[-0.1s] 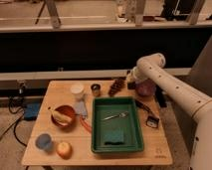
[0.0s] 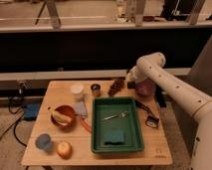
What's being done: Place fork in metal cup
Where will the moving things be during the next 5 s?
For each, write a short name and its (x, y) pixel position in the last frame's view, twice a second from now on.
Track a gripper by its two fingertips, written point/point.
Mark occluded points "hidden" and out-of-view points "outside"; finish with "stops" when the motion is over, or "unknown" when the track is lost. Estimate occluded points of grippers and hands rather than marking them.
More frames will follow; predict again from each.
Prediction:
robot's right gripper: (130, 83)/(129, 83) (126, 82)/(125, 82) (122, 80)/(121, 81) (118, 79)/(117, 79) (115, 79)/(114, 79) (112, 79)/(111, 80) (110, 80)/(109, 81) (108, 81)/(107, 82) (106, 83)/(105, 83) (104, 83)/(104, 84) (105, 84)/(104, 84)

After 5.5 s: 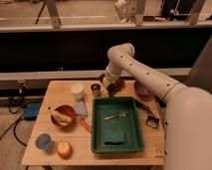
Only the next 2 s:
robot's right gripper: (108, 87)/(107, 88) (113, 94)/(112, 95) (111, 100)/(111, 101) (113, 102)/(112, 107) (115, 98)/(111, 112)

